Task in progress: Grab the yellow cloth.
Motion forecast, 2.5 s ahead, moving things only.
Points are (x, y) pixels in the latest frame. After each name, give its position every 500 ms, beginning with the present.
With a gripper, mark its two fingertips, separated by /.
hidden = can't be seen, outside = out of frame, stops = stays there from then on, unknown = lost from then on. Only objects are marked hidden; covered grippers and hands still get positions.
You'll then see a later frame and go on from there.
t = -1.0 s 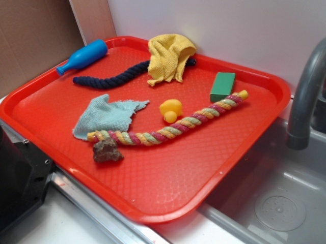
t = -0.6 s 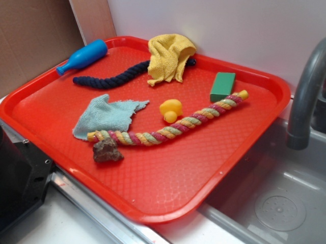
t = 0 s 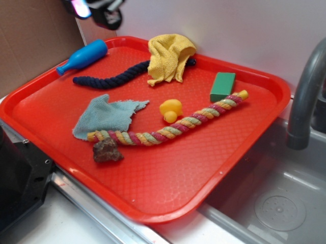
yellow cloth: (170, 57) (170, 58) (171, 60) (171, 61) (171, 61) (151, 51)
dark blue rope: (131, 73) (131, 73) (131, 73) (133, 72) (133, 72) (126, 81)
robot's right gripper: (94, 17)/(119, 24) (125, 32)/(154, 41) (155, 54)/(180, 62) (172, 61)/(185, 67) (173, 62)/(182, 67) (153, 41)/(159, 47)

